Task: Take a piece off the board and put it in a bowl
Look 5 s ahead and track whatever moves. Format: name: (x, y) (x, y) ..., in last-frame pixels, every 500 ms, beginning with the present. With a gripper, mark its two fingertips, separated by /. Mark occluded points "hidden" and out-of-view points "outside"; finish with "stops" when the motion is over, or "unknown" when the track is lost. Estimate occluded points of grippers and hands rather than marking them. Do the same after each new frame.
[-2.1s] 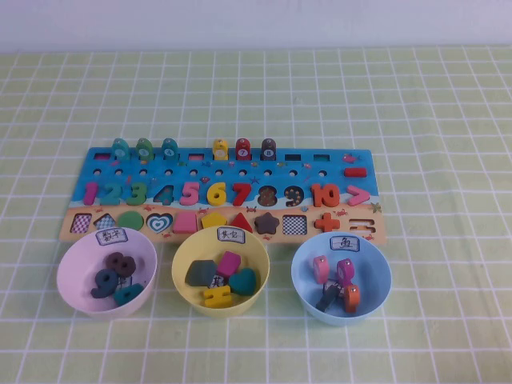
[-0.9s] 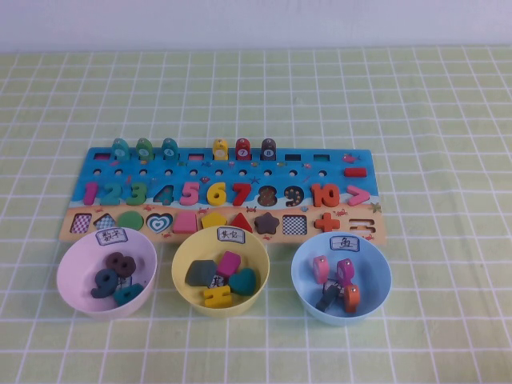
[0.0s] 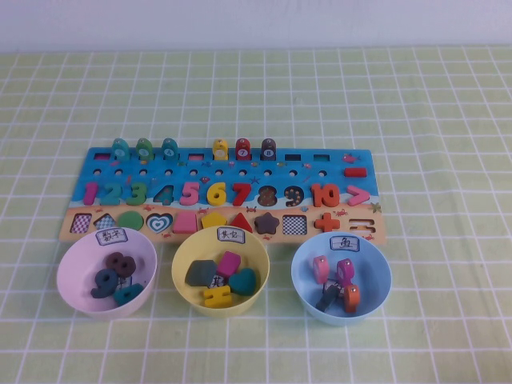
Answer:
robot's right gripper: outside outside outside outside outside outside (423, 133)/(424, 133) (335, 121)/(335, 120) (274, 131)/(299, 119) (258, 124)/(283, 115) (260, 146)/(284, 137)

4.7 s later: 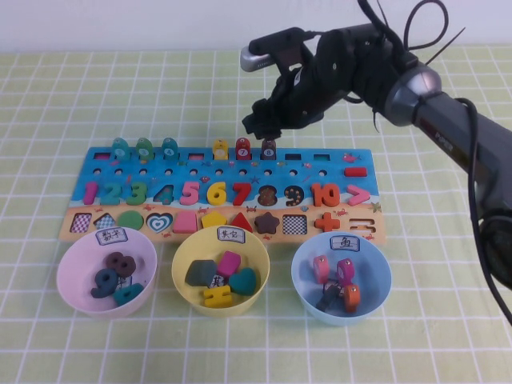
robot's right gripper: (259, 132)/(283, 123) (261, 149)/(284, 140) (265, 146)/(278, 141) (272, 144)/(273, 144) (267, 138)/(277, 134) (260, 124)/(280, 117) (263, 130)/(283, 124) (259, 135)/(278, 127) (260, 145)/(278, 138) (264, 143)/(274, 139) (274, 132)/(285, 127)

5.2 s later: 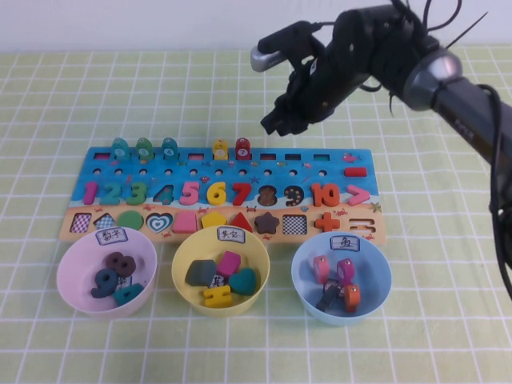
robot's right gripper: (281, 128)/(292, 122) (243, 122)/(253, 114) (144, 169)/(152, 157) (251, 167)/(260, 154) (322, 224)/(332, 209) (320, 273)/(328, 260) (323, 274)/(333, 258) (320, 272)/(331, 257) (319, 214)/(319, 214) (464, 218)/(465, 218) outside

